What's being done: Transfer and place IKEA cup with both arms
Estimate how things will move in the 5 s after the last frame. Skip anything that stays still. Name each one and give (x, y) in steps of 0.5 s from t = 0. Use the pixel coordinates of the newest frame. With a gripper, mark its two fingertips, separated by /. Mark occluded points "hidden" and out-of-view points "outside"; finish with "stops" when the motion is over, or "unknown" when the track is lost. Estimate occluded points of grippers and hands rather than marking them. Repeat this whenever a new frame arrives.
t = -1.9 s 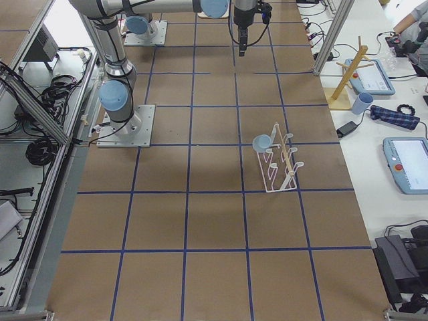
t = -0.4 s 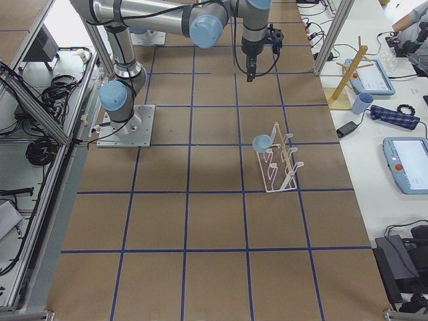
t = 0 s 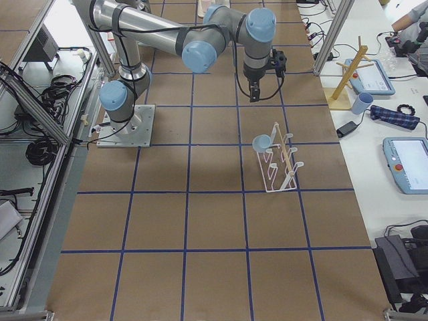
light blue cup: (261, 143) (261, 143) (261, 143) (261, 143) (261, 143) (261, 143) (261, 143) (262, 143) (263, 143) (265, 144) (267, 132)
robot's right gripper: (252, 90)/(255, 111) (256, 109)/(258, 130) (264, 123)/(263, 144) (262, 128)/(260, 148) (261, 130)/(259, 151) (262, 132)/(259, 152) (265, 132)/(262, 152) (266, 131)/(263, 150) (265, 134)/(263, 148) (267, 136)/(265, 150) (270, 129)/(269, 144)

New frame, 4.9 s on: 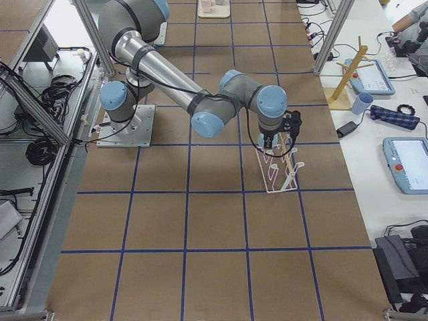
light blue cup: (267, 140) (268, 112) (264, 83) (255, 53) (246, 23) (240, 11) hidden hidden hidden hidden hidden
robot's left gripper: outside outside (222, 0)/outside (223, 3)/outside outside outside outside outside outside stops
robot's right gripper: (269, 132)/(268, 147) (271, 111)/(270, 126) (264, 46)/(266, 62) (253, 7)/(256, 24) outside/(248, 15) outside/(237, 7) outside/(235, 0) outside outside/(233, 0) outside/(234, 4) outside/(235, 7)

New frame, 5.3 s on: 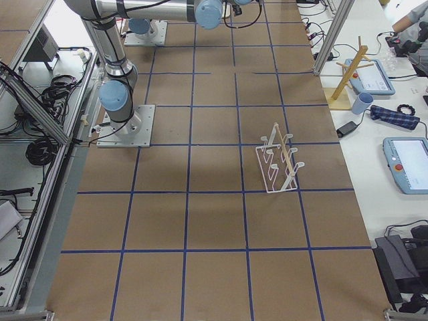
robot's left gripper: outside outside outside outside outside outside outside outside outside (221, 5)/(221, 5) (220, 2)/(220, 7)
robot's right gripper: outside/(235, 8) (234, 1)/(238, 24) (230, 31)/(235, 48) (234, 48)/(237, 62) (237, 44)/(241, 56) (237, 40)/(241, 54) (236, 42)/(239, 56) stops

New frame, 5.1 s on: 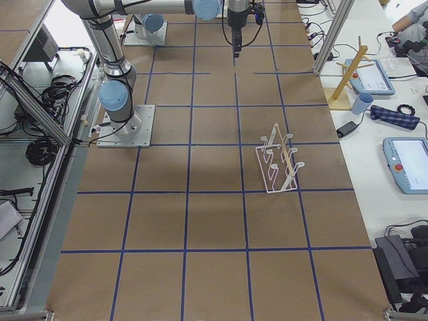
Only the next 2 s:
robot's left gripper: outside/(219, 6) outside outside outside outside

